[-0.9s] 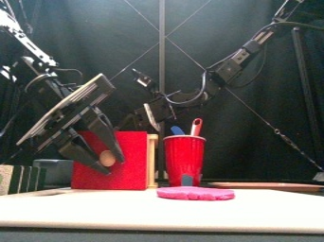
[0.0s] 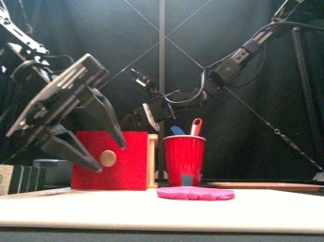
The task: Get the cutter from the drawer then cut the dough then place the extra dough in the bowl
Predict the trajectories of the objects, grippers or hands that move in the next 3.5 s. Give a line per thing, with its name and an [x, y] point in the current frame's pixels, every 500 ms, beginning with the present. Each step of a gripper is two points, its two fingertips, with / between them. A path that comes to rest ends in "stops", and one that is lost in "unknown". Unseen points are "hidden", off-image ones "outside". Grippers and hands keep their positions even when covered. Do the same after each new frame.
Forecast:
metal dough cutter: hidden hidden hidden hidden hidden hidden [107, 135] [141, 116]
left gripper: [124, 148]/[101, 170] [95, 57]/[91, 81] [93, 67]/[91, 84] [92, 73]/[91, 84] [90, 71]/[91, 82] [89, 72]/[90, 83] [88, 77]/[88, 88] [87, 81]/[86, 93]
right gripper: [107, 137]/[110, 138] [105, 133]/[108, 135] [111, 116]/[115, 119] [115, 113]/[120, 117] [113, 128]/[122, 131] [114, 141]/[123, 143] [111, 128]/[116, 130] [139, 100]/[143, 101]

